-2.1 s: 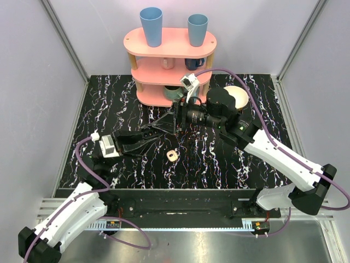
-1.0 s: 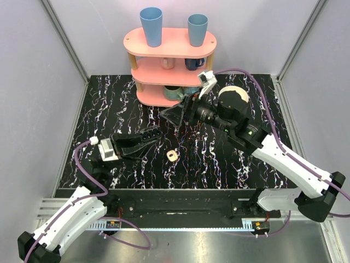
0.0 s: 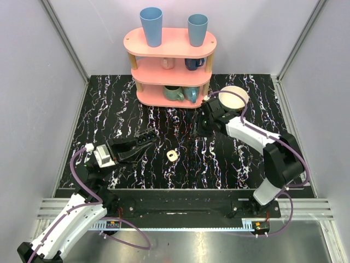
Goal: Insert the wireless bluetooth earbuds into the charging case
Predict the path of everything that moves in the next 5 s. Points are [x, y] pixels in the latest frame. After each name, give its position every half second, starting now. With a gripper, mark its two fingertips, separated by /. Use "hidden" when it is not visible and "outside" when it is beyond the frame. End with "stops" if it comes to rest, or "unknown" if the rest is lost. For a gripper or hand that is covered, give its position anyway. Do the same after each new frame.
black charging case: [146, 137] [147, 138] [149, 138] [150, 138] [150, 138] [150, 137] [151, 137] [152, 135] [155, 135] [158, 137] [159, 138]
black earbud: [191, 142] [191, 142] [191, 142] [191, 142] [191, 142] [191, 142] [191, 136] [190, 121] [184, 125] [177, 135] [171, 138]
left gripper: [147, 138]/[153, 143] [148, 138]/[154, 144] [149, 138]/[155, 144] [151, 138]/[156, 144] [151, 138]/[156, 144] [151, 138]/[156, 143] [151, 137]/[157, 143] [153, 135]/[158, 141] [156, 136]/[160, 142] [159, 138]/[163, 144] [161, 139]/[164, 145]
right gripper: [194, 129]/[195, 135] [194, 130]/[193, 138] [194, 134]/[192, 140] [193, 137]/[190, 142] [193, 138]/[190, 142] [192, 140]/[190, 142] [191, 135]/[191, 137] [190, 120]/[190, 122] [184, 124]/[185, 126] [177, 134]/[177, 136] [171, 136]/[172, 139]

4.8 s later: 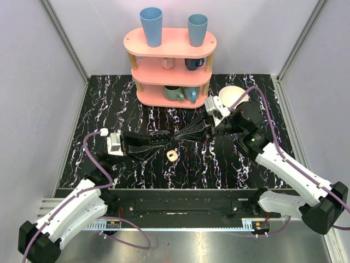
black charging case: [160, 138] [159, 138] [159, 138] [158, 136] [156, 135] [151, 136] [145, 137] [139, 139] stops
black earbud: [173, 138] [167, 138] [165, 138] [162, 138] [160, 136] [155, 137] [149, 139] [143, 140] stops
left gripper: [161, 139]/[165, 145] [160, 139]/[164, 146] [160, 139]/[164, 145] [159, 137]/[163, 144] [157, 136]/[162, 142] [152, 137]/[157, 143] [146, 138]/[151, 144] [139, 140]/[145, 145] stops
right gripper: [173, 136]/[173, 139] [167, 136]/[168, 139] [165, 136]/[166, 139] [163, 135]/[165, 140] [164, 131]/[166, 141] [162, 129]/[164, 139] [159, 128]/[160, 137] [156, 127]/[157, 134] [150, 132]/[153, 138] [150, 135]/[153, 140] [150, 136]/[153, 141]

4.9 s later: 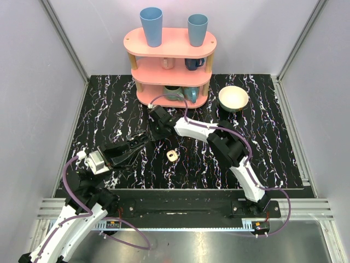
right gripper: [150, 136]/[154, 141] [148, 136]/[152, 141] [148, 136]/[151, 140] [148, 136]/[151, 141] [148, 138]/[152, 142] [159, 139]/[162, 144] [173, 140]/[174, 145] [171, 135]/[172, 140] [169, 136]/[169, 142] [169, 141]/[168, 147] [171, 140]/[170, 146]

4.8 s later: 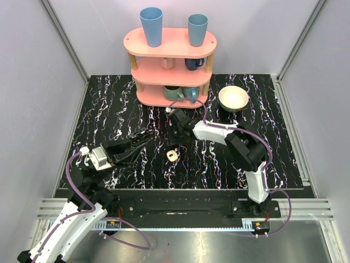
right gripper: [169, 141]/[168, 147] [174, 138]/[173, 144] [178, 136]/[178, 142] [171, 139]/[172, 145] [166, 141]/[168, 147] [167, 141]/[169, 147] [171, 141]/[173, 147] [183, 142]/[184, 147] [193, 141]/[194, 147] [187, 138]/[188, 143] [185, 138]/[186, 143]

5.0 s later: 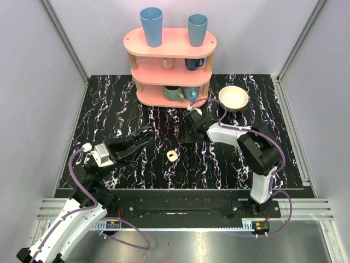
right gripper: [185, 138]/[185, 143] [184, 140]/[185, 145] [183, 143]/[184, 147] [183, 144]/[184, 148] [183, 145]/[185, 148] [183, 144]/[184, 148] [181, 143]/[183, 147] [183, 145]/[185, 149] [186, 148]/[187, 151] [186, 148]/[188, 152] [182, 144]/[182, 150]

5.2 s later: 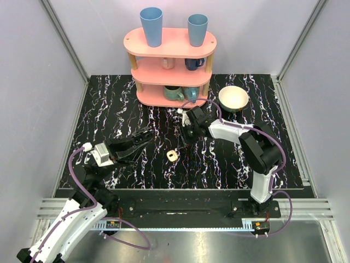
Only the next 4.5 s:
black charging case: [143, 136] [143, 136] [143, 135] [143, 135] [144, 135] [145, 134] [145, 134] [145, 134] [150, 131] [155, 128]
black earbud: [147, 137] [147, 137] [147, 136] [148, 136] [148, 136] [149, 135] [149, 135] [149, 135] [154, 133] [159, 130]
black earbud: [184, 150] [184, 150] [184, 150] [184, 150] [184, 150] [184, 150] [184, 147] [187, 134] [181, 127] [174, 120]
left gripper: [143, 136]/[149, 142] [143, 136]/[149, 142] [143, 136]/[149, 141] [144, 136]/[150, 141] [145, 135]/[150, 141] [145, 135]/[151, 140] [145, 135]/[151, 140] [145, 135]/[151, 140] [151, 133]/[155, 138] [157, 130]/[160, 135]
right gripper: [179, 142]/[179, 148] [179, 142]/[179, 149] [181, 144]/[180, 149] [182, 146]/[181, 150] [182, 147]/[182, 151] [183, 149]/[183, 151] [184, 146]/[184, 148] [187, 133]/[187, 135] [181, 126]/[181, 128] [174, 119]/[175, 121]

